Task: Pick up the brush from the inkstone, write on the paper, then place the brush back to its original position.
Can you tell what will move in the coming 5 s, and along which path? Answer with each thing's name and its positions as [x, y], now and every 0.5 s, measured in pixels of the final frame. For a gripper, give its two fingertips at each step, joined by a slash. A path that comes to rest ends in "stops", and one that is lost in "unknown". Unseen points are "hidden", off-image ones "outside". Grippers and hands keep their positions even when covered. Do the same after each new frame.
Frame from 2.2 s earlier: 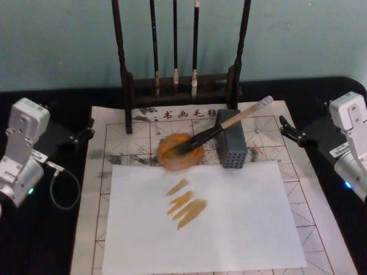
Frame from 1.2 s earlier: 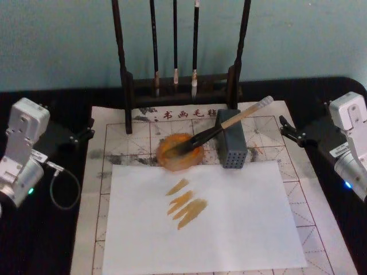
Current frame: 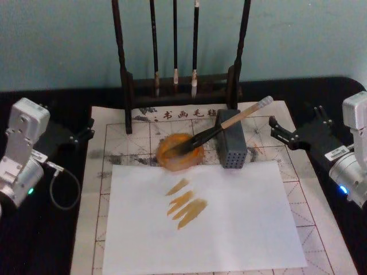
robot's right gripper: [272, 118]/[304, 103] [267, 114]/[294, 109] [262, 107]/[281, 111] [257, 102]/[271, 112] [251, 99]/[261, 111] [249, 98]/[259, 110] [248, 97]/[257, 110] [248, 97]/[257, 110] [248, 97]/[257, 110] [249, 99]/[256, 108] [252, 103]/[254, 105]

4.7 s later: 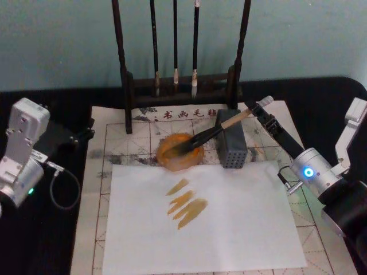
large calligraphy brush with wooden handle: [217, 129] [217, 129] [217, 129] [219, 120] [217, 118] [211, 124] [211, 134] [211, 145] [209, 150] [207, 154] [210, 154]
robot's right gripper: [250, 100]/[255, 106] [253, 103]/[254, 105] [253, 103]/[254, 105] [258, 94]/[259, 96] [253, 89]/[255, 91] [244, 90]/[246, 90] [240, 97]/[243, 96] [239, 107]/[242, 107] [236, 112]/[238, 111] [232, 116]/[235, 115] [234, 116]/[236, 116]

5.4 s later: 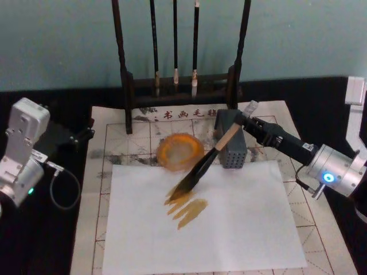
large calligraphy brush with wooden handle: [213, 152] [221, 148] [225, 146] [228, 142] [231, 131] [231, 128] [230, 128] [227, 125] [224, 122] [221, 122] [217, 125]
robot's right gripper: [239, 114]/[241, 114] [248, 111]/[250, 111] [252, 109]/[254, 108] [253, 108]/[256, 108] [261, 95]/[263, 95] [262, 93]/[264, 93] [261, 93]/[263, 93] [261, 91]/[263, 91] [258, 90]/[260, 91] [256, 92]/[258, 94] [252, 95]/[254, 97]

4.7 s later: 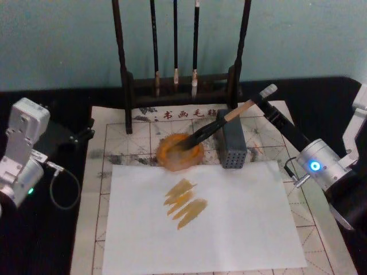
large calligraphy brush with wooden handle: [220, 121] [216, 127] [216, 127] stops
robot's right gripper: [256, 93]/[258, 95] [250, 97]/[252, 99] [249, 99]/[252, 101] [250, 102]/[252, 104] [250, 105]/[252, 107] [249, 105]/[252, 107] [246, 104]/[252, 108] [244, 102]/[255, 110] [244, 101]/[256, 110] [248, 102]/[262, 110] [252, 112]/[273, 115]

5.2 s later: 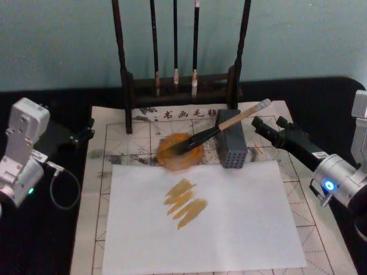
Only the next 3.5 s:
robot's right gripper: [256, 118]/[281, 118] [265, 122]/[294, 118] [266, 117]/[296, 113] stops

